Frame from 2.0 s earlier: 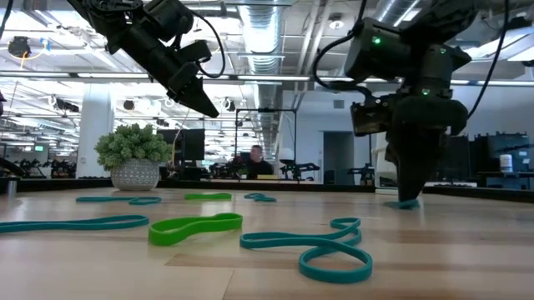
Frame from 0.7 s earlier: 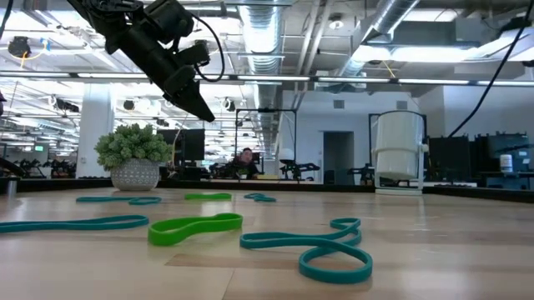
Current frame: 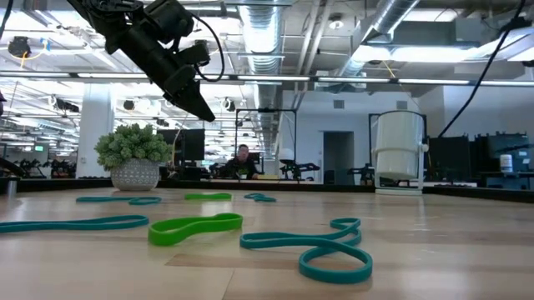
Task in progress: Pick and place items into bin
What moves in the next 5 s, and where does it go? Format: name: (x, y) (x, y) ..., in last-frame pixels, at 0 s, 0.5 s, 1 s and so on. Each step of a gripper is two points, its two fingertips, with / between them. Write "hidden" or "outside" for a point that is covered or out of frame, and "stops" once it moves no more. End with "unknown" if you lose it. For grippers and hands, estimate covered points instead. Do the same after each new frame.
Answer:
teal rubber band: (260, 197) (260, 197) (260, 197) (260, 197) (260, 197) (260, 197) (260, 198) (260, 199) (275, 187) (299, 168) (300, 168)
robot's left gripper: (212, 120)/(213, 120) (217, 114)/(219, 114) (221, 107)/(223, 108) (223, 169)/(222, 169) (247, 159)/(244, 162) (263, 186)/(258, 191) (261, 208)/(258, 212) (251, 215)/(251, 215) (300, 159)/(300, 159) (319, 134)/(319, 134) (318, 137)/(318, 137)
robot's right gripper: outside outside (456, 42)/(456, 46) (407, 92)/(406, 94) (376, 114)/(376, 116) (368, 98)/(369, 101) (366, 103)/(367, 105) (364, 101)/(366, 103) (360, 91)/(360, 93) (322, 131)/(321, 131) (313, 154)/(313, 152)

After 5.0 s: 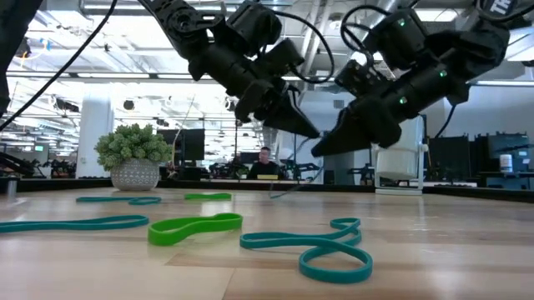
teal rubber band: (300, 168) (300, 172) (316, 175) (378, 135) hidden hidden (530, 83) hidden hidden hidden hidden
robot's left gripper: (318, 137)/(318, 137) (315, 140)/(315, 140) (313, 142)/(313, 143) (300, 141)/(300, 147) (280, 152)/(280, 158) (276, 155)/(276, 161) (274, 155)/(275, 161) (274, 155)/(274, 161) (276, 158)/(276, 163) (271, 162)/(271, 167) (272, 161)/(272, 166)
robot's right gripper: (313, 154)/(313, 152) (313, 153)/(312, 152) (321, 164)/(320, 164) (359, 136)/(359, 136) outside outside outside outside outside outside outside

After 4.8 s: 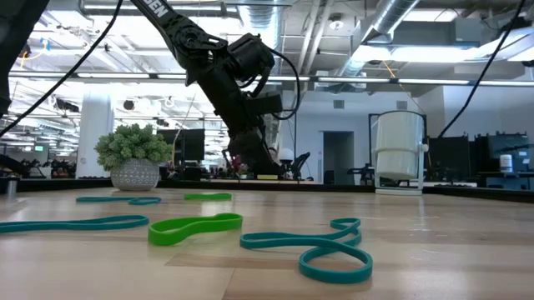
robot's left gripper: (271, 162)/(271, 167) (262, 165)/(261, 170) (238, 153)/(237, 159) (242, 150)/(240, 155) (242, 150)/(240, 155) (228, 147)/(226, 154) (186, 99)/(185, 103) (167, 119)/(165, 117) (146, 171)/(143, 169) (128, 191)/(122, 189) (138, 209)/(135, 210)
robot's right gripper: outside outside outside outside outside outside (450, 95)/(450, 95) (411, 69)/(411, 69) (358, 115)/(357, 117) (297, 106)/(296, 108) (290, 97)/(289, 99)

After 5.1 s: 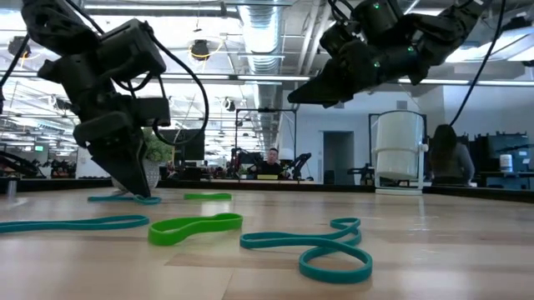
teal rubber band: (125, 198) (136, 194) (192, 174) (260, 150) (318, 113) (323, 124) (354, 164) (450, 109) hidden hidden hidden
robot's left gripper: (135, 210)/(132, 211) (124, 214)/(123, 214) (217, 133)/(217, 133) (278, 139)/(278, 139) (328, 94)/(328, 94) (324, 102)/(324, 102) (321, 104)/(323, 103) (306, 119)/(310, 118) stops
robot's right gripper: (290, 98)/(289, 99) (293, 98)/(291, 100) (307, 110)/(304, 113) (305, 84)/(302, 86) (326, 125)/(325, 127) (327, 125)/(326, 126) (344, 132)/(344, 132) (408, 78)/(408, 78) outside outside outside

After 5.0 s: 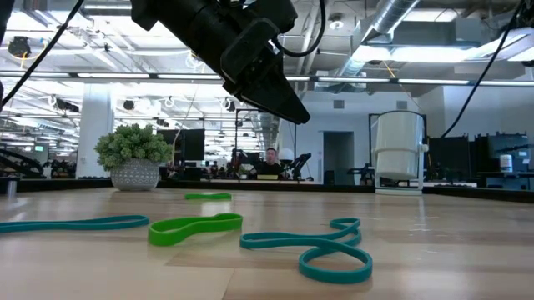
teal rubber band: (314, 248) (314, 248) (314, 248) (323, 249) (320, 249) (334, 235) (355, 208) (364, 202) (364, 202) (360, 202) hidden
robot's left gripper: (304, 120)/(309, 120) (283, 141)/(285, 133) (302, 122)/(309, 101) (363, 229)/(385, 222) (350, 259)/(364, 262) (372, 218)/(372, 218) (372, 144)/(372, 144) (372, 146)/(372, 146) (362, 150)/(362, 150) (366, 146)/(366, 146) (365, 145)/(365, 145)
robot's right gripper: outside outside (463, 91)/(458, 93) (436, 119)/(433, 118) (421, 105)/(417, 106) (461, 74)/(450, 80) (445, 96)/(432, 102) (393, 165)/(385, 166) (412, 185)/(404, 184) (377, 155)/(371, 157) (412, 180)/(411, 180)

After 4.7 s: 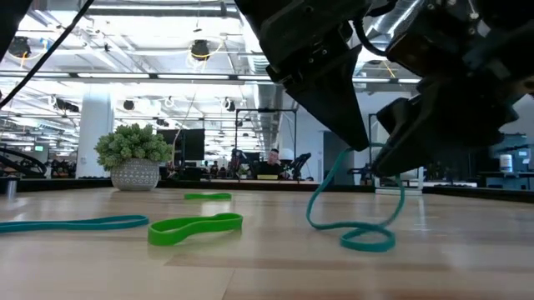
robot's left gripper: (366, 146)/(366, 146) (355, 126)/(355, 126) (272, 63)/(270, 64) (240, 43)/(238, 45) (241, 15)/(240, 16) (243, 19)/(242, 20) (242, 19)/(241, 20) (242, 19)/(241, 20) (242, 19)/(241, 19) (240, 20)/(239, 20) (238, 21)/(237, 21)
robot's right gripper: (381, 169)/(375, 170) (436, 169)/(435, 169) outside outside outside outside outside outside outside outside outside

